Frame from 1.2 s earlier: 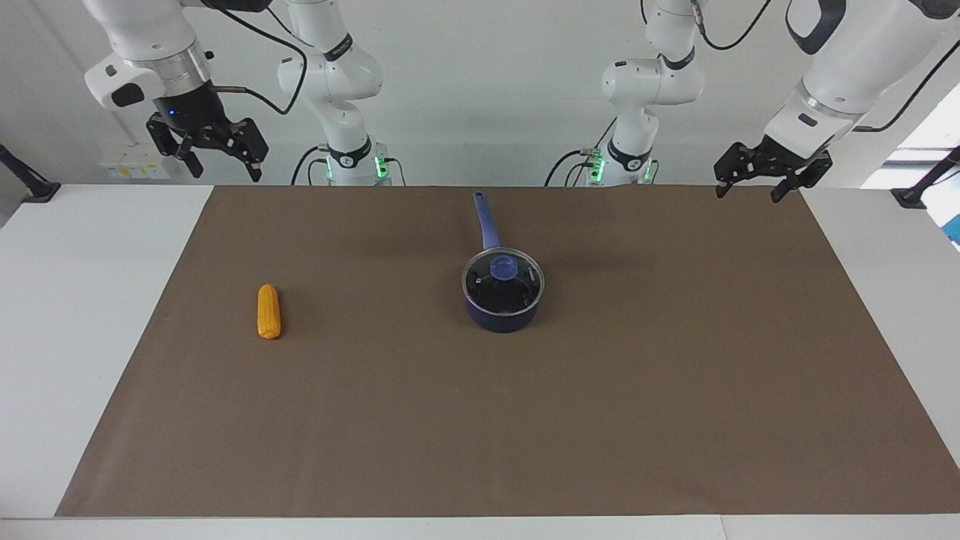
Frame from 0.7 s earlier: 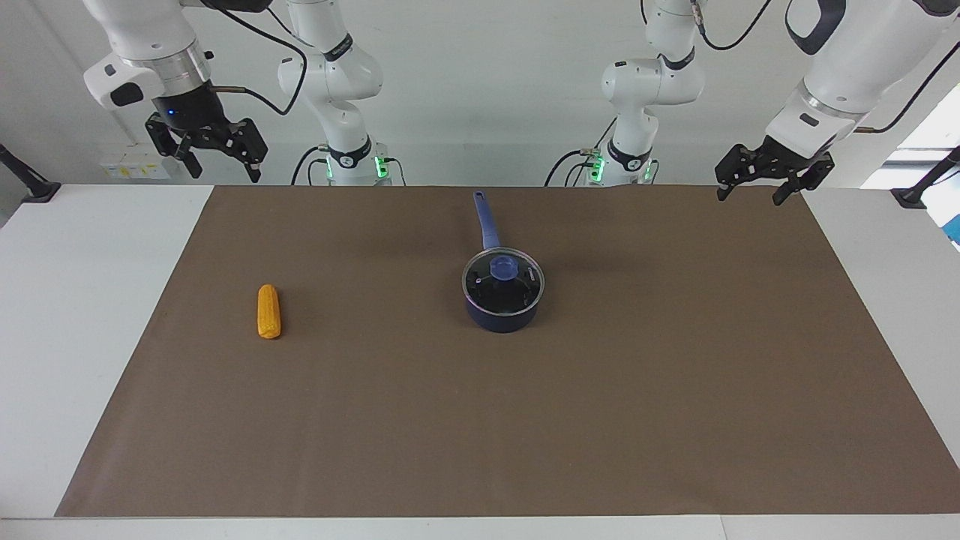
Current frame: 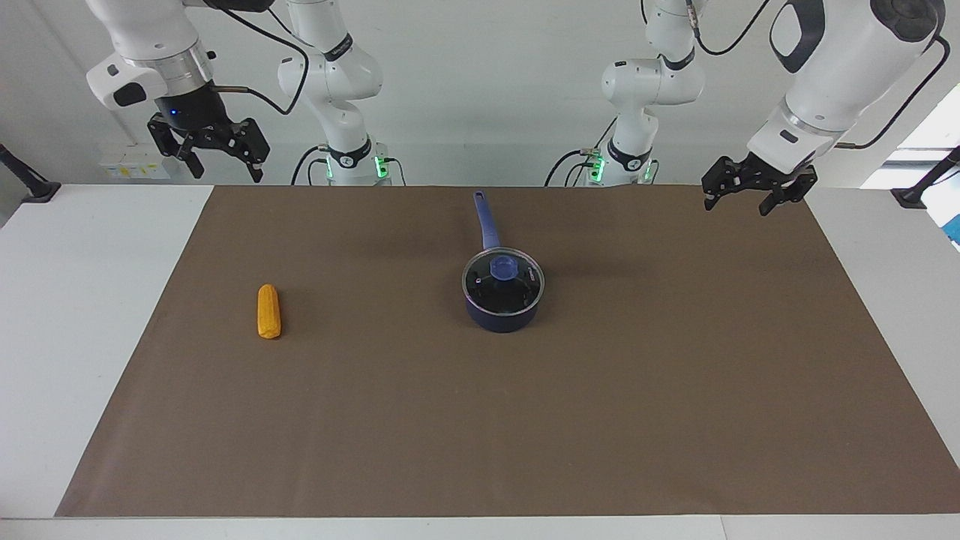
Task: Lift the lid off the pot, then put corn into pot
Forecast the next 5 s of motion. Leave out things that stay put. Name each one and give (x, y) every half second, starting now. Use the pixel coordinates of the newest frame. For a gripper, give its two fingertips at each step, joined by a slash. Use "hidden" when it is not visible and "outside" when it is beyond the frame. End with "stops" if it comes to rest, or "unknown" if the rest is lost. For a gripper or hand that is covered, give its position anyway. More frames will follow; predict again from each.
yellow corn cob: (269, 310) (269, 310) (269, 310) (269, 310) (269, 310) (268, 310) (263, 308) (246, 286) (273, 260) (357, 258) (443, 273)
glass lid with blue knob: (502, 279) (502, 279) (502, 279) (502, 279) (502, 279) (502, 279) (503, 279) (507, 280) (529, 284) (584, 294) (650, 303)
robot's left gripper: (713, 206)/(764, 210) (677, 221)/(727, 228) (622, 233)/(670, 238) (584, 244)/(630, 247) (524, 267)/(567, 266) (489, 272)/(531, 267) (488, 278)/(528, 274) (494, 281)/(520, 277) (514, 281)/(540, 277) (572, 292)/(600, 290) (643, 305)/(672, 307)
robot's right gripper: (201, 174)/(256, 178) (209, 199)/(263, 203) (230, 274)/(280, 272) (229, 313)/(274, 305) (249, 325)/(290, 314) (251, 326)/(287, 315) (256, 319)/(273, 314) (238, 296)/(258, 291) (256, 256)/(277, 253) (345, 258)/(364, 254) (431, 281)/(449, 278)

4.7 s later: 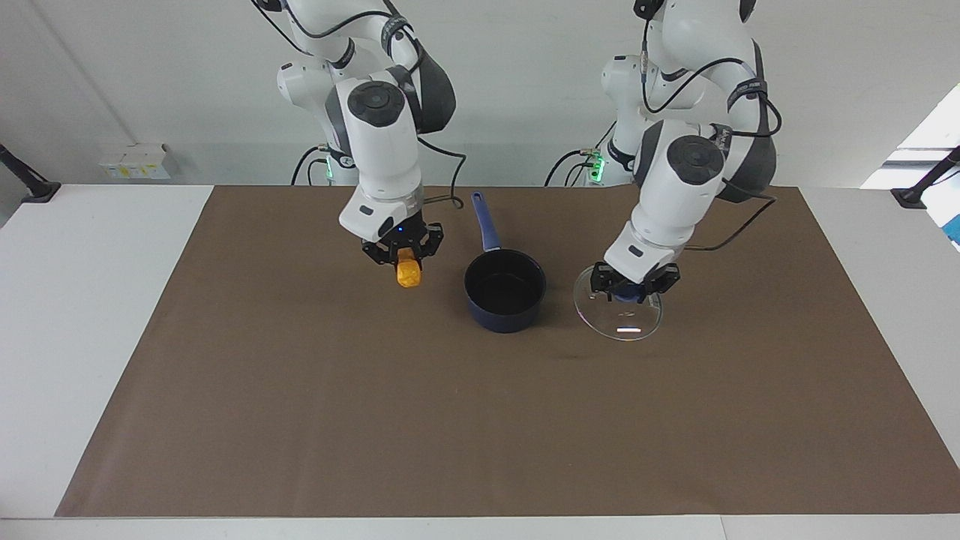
yellow corn cob: (408, 266) (477, 280) (508, 291) (510, 292) (509, 291) (506, 294) stops
glass lid with blue knob: (618, 301) (681, 304) (709, 299) (704, 328) (698, 343) stops
robot's left gripper: (609, 299)/(637, 300) (673, 302)/(702, 306) (702, 296)/(730, 301) (697, 324)/(724, 330) (690, 340)/(721, 346) (695, 340)/(741, 347) (706, 307)/(753, 309) (721, 259)/(770, 260) (740, 255)/(790, 256) (749, 231)/(800, 232) (748, 206)/(801, 208)
robot's right gripper: (397, 270)/(415, 267) (466, 286)/(483, 283) (496, 296)/(513, 293) (499, 298)/(515, 295) (499, 297)/(514, 294) (495, 298)/(513, 295) (479, 295)/(520, 288) (396, 269)/(445, 270) (303, 235)/(356, 239) (257, 193)/(311, 200) (233, 158)/(289, 162)

